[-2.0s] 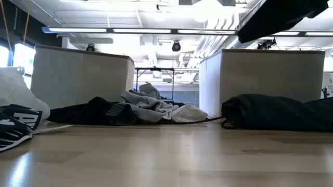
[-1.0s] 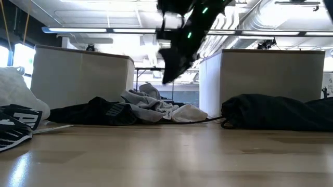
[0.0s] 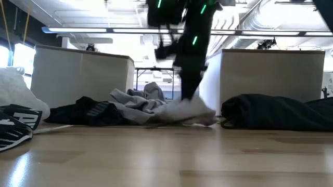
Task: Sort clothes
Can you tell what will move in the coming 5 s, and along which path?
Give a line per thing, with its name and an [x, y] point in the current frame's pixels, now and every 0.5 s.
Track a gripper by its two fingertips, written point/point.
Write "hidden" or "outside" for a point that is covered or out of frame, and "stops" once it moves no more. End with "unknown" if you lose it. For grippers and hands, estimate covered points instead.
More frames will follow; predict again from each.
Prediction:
small white garment: [185, 111] [191, 11] [198, 6] [172, 8] [146, 10] [121, 11] hidden hidden hidden hidden hidden
robot's left gripper: outside outside outside outside/[166, 1] [154, 3]/[154, 3] [114, 10]/[114, 10] [91, 76]/[91, 76] [89, 105]/[89, 105] [92, 73]/[98, 73] [93, 20]/[97, 15] [107, 12]/[107, 7]
robot's right gripper: [184, 100]/[184, 100] outside outside outside outside [222, 3]/[224, 4] outside/[241, 2] outside outside outside outside

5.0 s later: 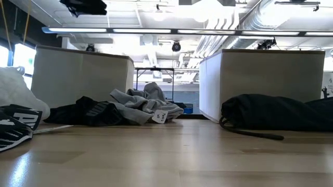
large white garment: [16, 96] [16, 96] [17, 99] [17, 102] [19, 105] [34, 86] [97, 44] [114, 34] [105, 49] [111, 52] [116, 56]
grey underwear with tag: [138, 108] [138, 108] [138, 108] [138, 108] [138, 108] [138, 108] [147, 107] [153, 107] stops
grey Puma underwear with white-edged waistband: [11, 126] [11, 126] [11, 126] [11, 126] [12, 126] [27, 129] [47, 132] [55, 132] stops
black Puma underwear: [86, 113] [86, 113] [86, 113] [86, 113] [86, 113] [88, 112] [105, 109] [113, 108] stops
robot's left gripper: [107, 12]/[107, 7] [69, 44]/[68, 41] [58, 64]/[55, 60] [5, 72]/outside outside [12, 98]/[11, 98] outside outside [98, 50]/[99, 51] [85, 77]/[86, 81] [101, 40]/[108, 41]
robot's right gripper: outside outside outside outside [238, 10]/[238, 9] [237, 8]/[238, 9] [237, 8]/[238, 8] [234, 7]/[235, 7] [234, 7]/[235, 6] [230, 9]/[232, 8] [224, 6]/[227, 6]

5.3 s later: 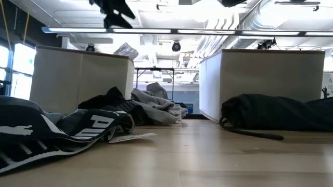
black drawstring garment: [281, 113] [281, 113] [281, 113] [281, 113] [283, 113] [277, 112] [264, 110] hidden hidden hidden hidden
robot's left gripper: [131, 29]/[133, 20] [100, 79]/[106, 81] [87, 78]/[94, 81] [91, 42]/[97, 38] [104, 53]/[106, 45] [107, 47]/[109, 38] [109, 41]/[109, 31] [111, 33]/[111, 21] [109, 31]/[108, 18] [109, 31]/[108, 18] [108, 34]/[107, 21]
robot's right gripper: [223, 5]/[226, 5] [223, 4]/[225, 5] [220, 4]/[224, 6] [258, 27]/[260, 28] [280, 106]/[277, 93] [287, 131]/[281, 123] [211, 86]/[211, 86] outside [247, 17]/[248, 17] [248, 89]/[250, 88] [251, 44]/[261, 43]

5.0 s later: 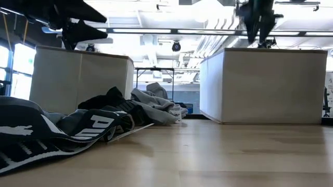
black underwear with lettered waistband: hidden hidden hidden hidden [209, 25] [243, 42] hidden hidden hidden hidden hidden
beige fabric bin: [263, 86] [263, 86] [263, 86] [263, 86] [263, 86] [263, 86] [270, 85] [276, 83] [276, 83] [271, 84] [257, 73]
robot's right gripper: [251, 44]/[261, 43] outside outside outside outside [252, 27]/[252, 27] [247, 98]/[249, 97] [250, 75]/[257, 74] [252, 23]/[250, 31] [275, 73]/[271, 72] [250, 50]/[250, 50]

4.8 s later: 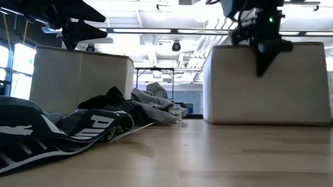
grey underwear with tag: [153, 107] [153, 107] [153, 107] [153, 107] [153, 107] [153, 107] [153, 107] [153, 108] [152, 111] [157, 10] [109, 7]
crumpled grey garment: [159, 103] [159, 103] [159, 103] [159, 103] [159, 103] [159, 103] [159, 103] [164, 104] [174, 105] stops
beige fabric bin: [267, 84] [241, 57] [254, 88] [256, 88] stops
robot's left gripper: [107, 34]/[106, 20] [106, 37]/[105, 24] [106, 38]/[105, 25] [104, 28]/[102, 17] outside [122, 32]/[122, 31] [160, 60]/[168, 58] [158, 117]/[166, 121] [164, 119]/[165, 119] outside outside
robot's right gripper: [260, 74]/[259, 73] [235, 39]/[235, 38] [258, 81]/[258, 81] [256, 63]/[253, 59] [229, 9]/[232, 7] outside outside outside/[229, 2] outside outside outside

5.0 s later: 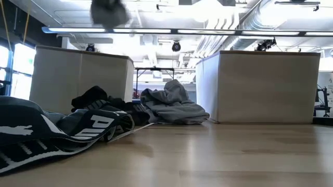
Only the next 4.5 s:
crumpled grey garment: [173, 105] [173, 105] [173, 105] [174, 107] [175, 109] [170, 81] [162, 32] [114, 34] [96, 58] hidden
black Puma underwear: [108, 108] [108, 108] [108, 108] [108, 108] [108, 108] [106, 107] [103, 107] stops
beige fabric bin: [81, 85] [81, 85] [81, 85] [81, 85] [81, 85] [81, 85] [81, 85] [81, 85] [83, 86] [89, 87]
robot's left gripper: outside [101, 69]/[105, 69] [141, 29]/[144, 24] [180, 67]/[185, 67] [177, 118]/[185, 120] [193, 113]/[193, 112] outside outside [113, 81]/[113, 81] [125, 75]/[126, 74]

